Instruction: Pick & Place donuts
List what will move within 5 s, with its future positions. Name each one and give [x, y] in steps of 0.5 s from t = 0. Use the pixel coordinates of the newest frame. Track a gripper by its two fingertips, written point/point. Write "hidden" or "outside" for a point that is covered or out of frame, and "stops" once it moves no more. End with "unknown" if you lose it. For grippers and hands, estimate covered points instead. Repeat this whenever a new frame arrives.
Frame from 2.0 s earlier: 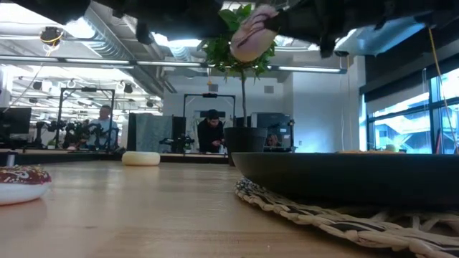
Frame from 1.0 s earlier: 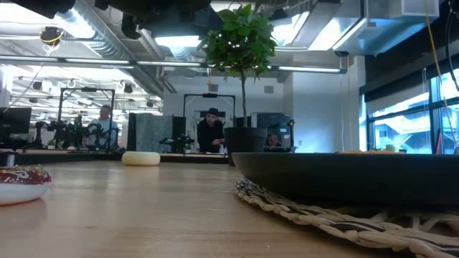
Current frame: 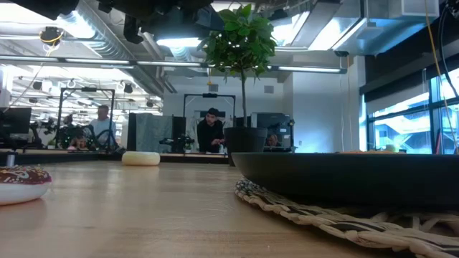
robot's left gripper: [211, 33]/[224, 28] [211, 34]/[224, 28] [211, 34]/[224, 28] [211, 34]/[224, 28] [211, 34]/[224, 29] [186, 24]/[200, 22] [249, 1]/outside [112, 141]/[105, 122] [49, 140]/[30, 130] [34, 178]/[12, 176] [34, 178]/[11, 176]
robot's right gripper: outside outside outside outside outside outside outside [458, 93]/[454, 99] [435, 96]/[435, 102] stops

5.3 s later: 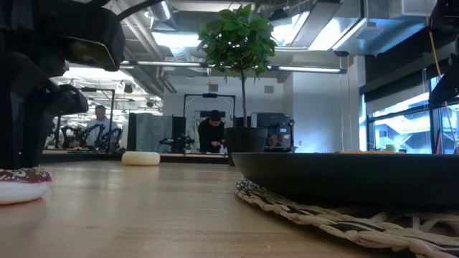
chocolate donut with sprinkles: [13, 185] [142, 142] [271, 99] [354, 86] [368, 118] [374, 122] [379, 137] [380, 140] stops
robot's left gripper: [22, 183]/[5, 182] [46, 150]/[46, 150] [267, 50]/[267, 50] [361, 98]/[361, 98] [361, 123]/[362, 123] [364, 121]/[367, 121] [361, 123]/[367, 121] [201, 87]/[201, 84] outside outside outside

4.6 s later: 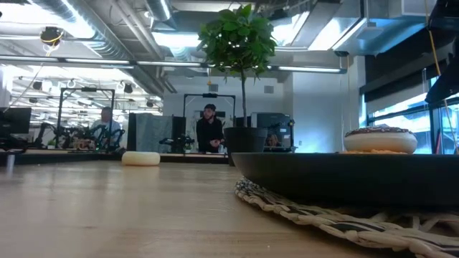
dark chocolate striped donut: hidden hidden hidden [49, 70] [324, 17] [327, 23] [330, 30] [334, 36] [334, 38] [381, 25] [452, 44]
robot's left gripper: outside outside outside [53, 90]/[53, 89] [320, 21]/[320, 20] [335, 29]/[336, 29] [325, 40]/[326, 39] [323, 41]/[324, 40] [323, 41]/[325, 39] [312, 28]/[321, 24] [314, 16]/[326, 7]
robot's right gripper: [429, 98]/[428, 101] [429, 98]/[428, 101] [429, 97]/[428, 101] [429, 98]/[428, 101] [425, 79]/[419, 85] outside/[380, 7] outside/[367, 6] outside/[347, 34] [349, 16]/[347, 25] [373, 5]/[373, 5] outside

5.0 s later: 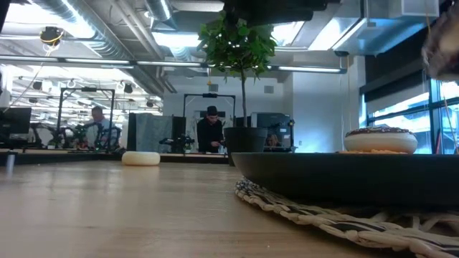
dark chocolate striped donut: [452, 44] [458, 116] [458, 138] hidden hidden hidden hidden hidden hidden hidden hidden
white frosted donut: [141, 158] [141, 158] [141, 158] [141, 158] [141, 158] [141, 158] [141, 158] [138, 158] [139, 158] [179, 135] [258, 40]
robot's left gripper: [314, 16]/[326, 7] [314, 17]/[327, 8] [314, 18]/[326, 8] [313, 21]/[326, 12] [191, 98]/[199, 99] [133, 132]/[146, 137] [133, 143]/[147, 146] [118, 154]/[133, 158] [129, 158]/[134, 159] [172, 140]/[172, 140] [252, 47]/[253, 46]
robot's right gripper: outside outside outside outside outside outside outside outside outside [434, 41]/[434, 55] [372, 34]/[375, 46]

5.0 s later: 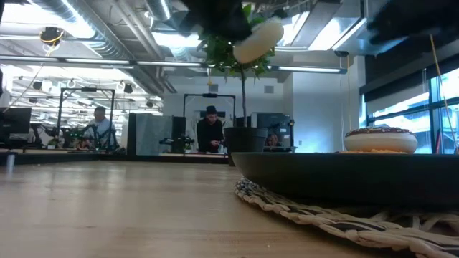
white frosted donut: [258, 40] [284, 25] [281, 24] [278, 26] [279, 27] [281, 26] [281, 25] [310, 24] [339, 24] hidden hidden
robot's left gripper: [252, 47]/[253, 46] [274, 26]/[275, 26] [271, 23]/[272, 23] [269, 24]/[270, 24] [269, 24]/[269, 24] [272, 23]/[273, 23] [271, 21]/[274, 21] [267, 13]/[275, 13] outside [252, 7]/[269, 5] [255, 18]/[271, 17]
robot's right gripper: [372, 34]/[375, 46] [328, 2]/[331, 16] outside/[314, 17] [297, 5]/[305, 22] [297, 14]/[299, 20] [295, 9]/[299, 20] [296, 12]/[298, 17] [304, 7]/[304, 8] [429, 9]/[428, 10] outside outside

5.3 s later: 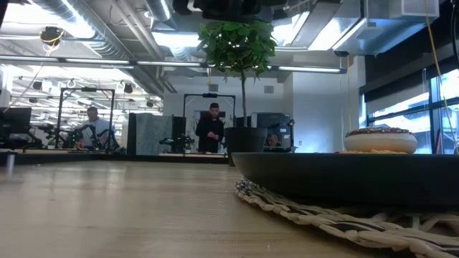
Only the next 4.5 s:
robot's left gripper: [255, 21]/[271, 20] [255, 22]/[270, 22] [255, 23]/[270, 23] [255, 24]/[270, 23] [255, 24]/[270, 23] [255, 24]/[270, 23] [254, 24]/[269, 24] [287, 8]/outside [232, 37]/[239, 33] [225, 44]/[223, 34]
robot's right gripper: outside outside outside outside outside outside outside outside outside/[394, 3] [399, 7]/[385, 21]

